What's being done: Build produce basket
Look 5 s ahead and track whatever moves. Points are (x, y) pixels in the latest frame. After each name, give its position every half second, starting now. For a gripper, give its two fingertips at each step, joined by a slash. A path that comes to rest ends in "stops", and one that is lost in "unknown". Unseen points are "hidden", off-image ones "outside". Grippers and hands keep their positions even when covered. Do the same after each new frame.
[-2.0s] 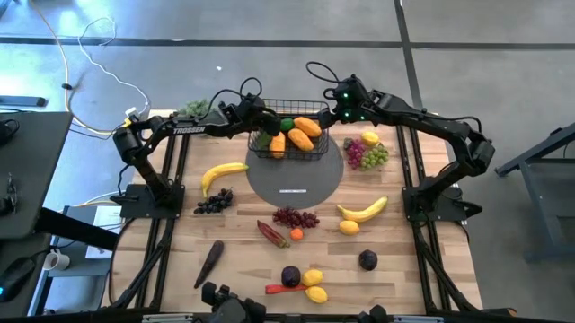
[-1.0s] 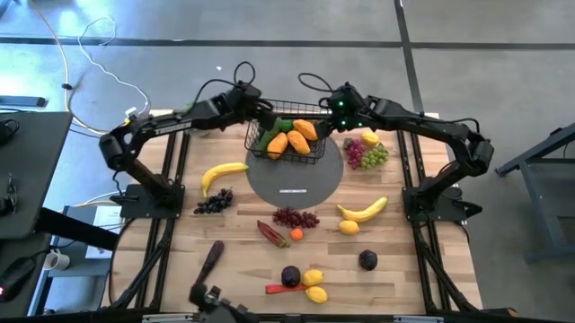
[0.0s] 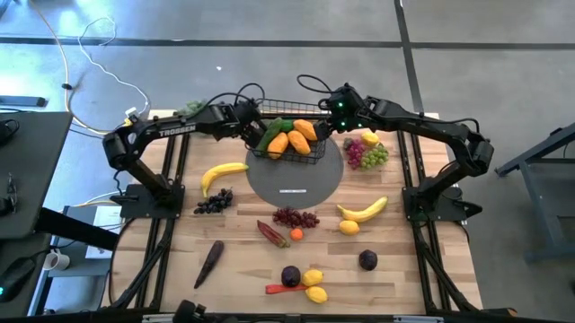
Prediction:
robot's left gripper: (237, 123)/(247, 130) (241, 128)/(251, 134) (236, 126)/(246, 132) (235, 142)/(244, 151) (239, 157)/(247, 167) (240, 162)/(248, 173) stops
robot's right gripper: (315, 128)/(326, 122) (315, 128)/(326, 122) (311, 146)/(321, 140) (311, 184)/(320, 175) (321, 215)/(328, 204) (324, 242)/(326, 227) (316, 263)/(313, 246) (312, 276)/(309, 258) (312, 283)/(309, 266) stops

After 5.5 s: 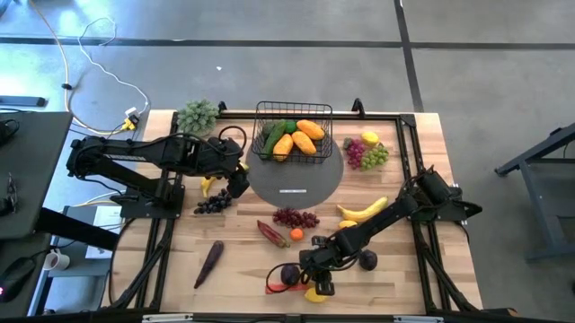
yellow lemon: (311, 277) (309, 240) (307, 204) (305, 167) (310, 147) (312, 141) (314, 151) stops
robot's left gripper: (240, 162)/(247, 173) (240, 162)/(247, 173) (240, 162)/(248, 173) (241, 165)/(248, 175) (241, 165)/(248, 175) (233, 161)/(244, 171) (222, 163)/(234, 173) (215, 165)/(227, 174) (204, 170)/(217, 178) (200, 175)/(213, 182) (199, 177)/(212, 184)
robot's right gripper: (313, 277)/(312, 271) (316, 268)/(316, 261) (306, 226)/(309, 220) (306, 172)/(309, 166) (306, 149)/(309, 143) (314, 148)/(316, 143) (315, 150)/(319, 141) (316, 148)/(321, 138) (318, 141)/(323, 132) stops

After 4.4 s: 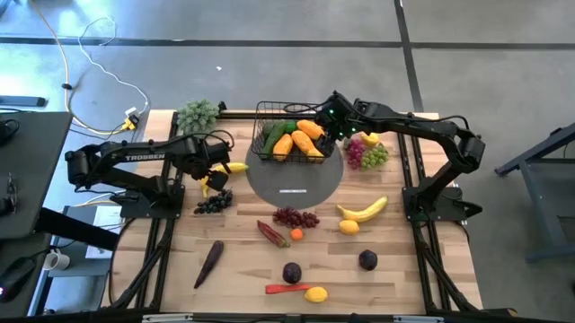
yellow banana: (220, 172) (220, 172) (221, 174) (226, 173) (225, 168) (229, 160) (238, 150) (247, 141) (255, 133) (265, 139) (275, 148)
robot's left gripper: (198, 174)/(211, 182) (199, 176)/(212, 183) (200, 180)/(210, 187) (208, 179)/(213, 182) (206, 171)/(211, 175) (204, 165)/(208, 171) (217, 150)/(222, 155) (228, 125)/(233, 130) (232, 116)/(234, 124) (251, 125)/(249, 133) (265, 129)/(263, 136)
robot's right gripper: (317, 141)/(323, 132) (317, 141)/(323, 132) (317, 141)/(323, 132) (317, 141)/(323, 132) (318, 139)/(325, 130) (318, 139)/(325, 131) (318, 139)/(325, 131) (317, 139)/(325, 131) (303, 143)/(309, 138) (290, 140)/(294, 138) (279, 141)/(282, 140)

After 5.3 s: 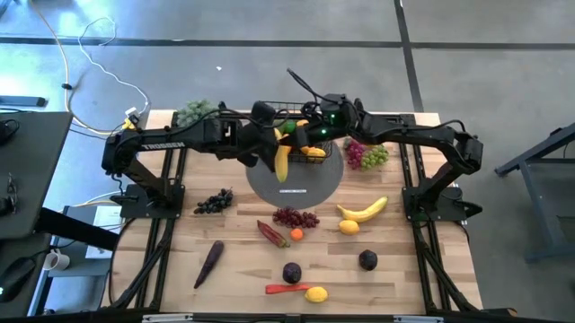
yellow banana: (281, 154) (284, 151) (286, 150) (292, 133) (299, 112) (305, 91) (307, 78) (310, 91) (311, 109) (309, 114) (309, 120)
robot's left gripper: (270, 125)/(267, 132) (276, 121)/(274, 128) (277, 119)/(274, 131) (272, 111)/(272, 128) (265, 106)/(269, 123) (253, 96)/(259, 113) (246, 88)/(254, 105) (240, 83)/(249, 98) (236, 80)/(246, 95) stops
robot's right gripper: (278, 143)/(282, 142) (279, 143)/(282, 142) (281, 143)/(283, 143) (289, 136)/(292, 136) (299, 115)/(303, 114) (303, 90)/(307, 89) (306, 76)/(309, 74) (310, 100)/(312, 97) (306, 112)/(308, 109) (307, 122)/(309, 120) (307, 115)/(311, 113)

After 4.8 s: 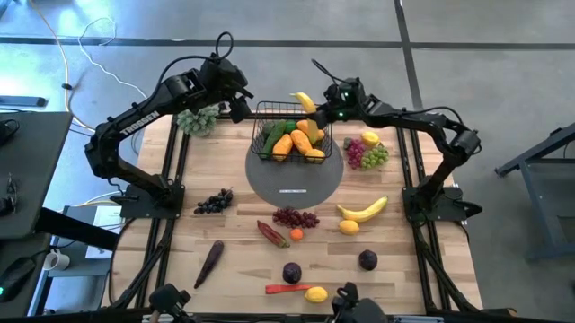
yellow banana: (310, 115) (307, 127) stops
robot's left gripper: (236, 80)/(245, 95) (236, 80)/(245, 95) (236, 80)/(245, 95) (235, 100)/(244, 113) (236, 124)/(243, 138) (226, 153)/(232, 166) (229, 170)/(232, 185) (232, 195)/(237, 208) (221, 215)/(232, 224) (211, 236)/(224, 245) (205, 245)/(219, 252)
robot's right gripper: (307, 115)/(309, 113) (309, 117)/(315, 114) (311, 113)/(318, 110) (324, 112)/(331, 109) (330, 120)/(338, 117) (325, 139)/(334, 134) (324, 149)/(333, 144) (331, 156)/(339, 151) stops

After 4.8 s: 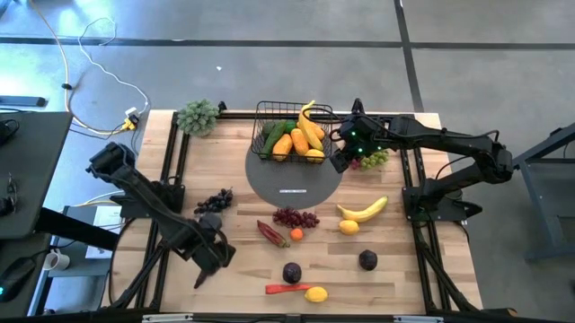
purple eggplant: (210, 263) (210, 263) (210, 262) (210, 261) (233, 223) (253, 184) (265, 147) (267, 124) (267, 122) (267, 128) (267, 129)
robot's left gripper: (206, 243)/(220, 250) (205, 250)/(220, 257) (206, 252)/(219, 259) (213, 252)/(218, 256) (235, 221)/(240, 225) (255, 179)/(260, 183) (270, 142)/(274, 145) (266, 106)/(271, 110) (270, 116)/(274, 120) stops
robot's right gripper: (332, 160)/(340, 154) (333, 161)/(341, 155) (333, 162)/(341, 155) (333, 162)/(341, 156) (333, 168)/(340, 161) (333, 169)/(340, 162) (333, 167)/(341, 162) (334, 161)/(343, 157) (334, 158)/(344, 155) (333, 161)/(343, 159) (332, 172)/(342, 168)

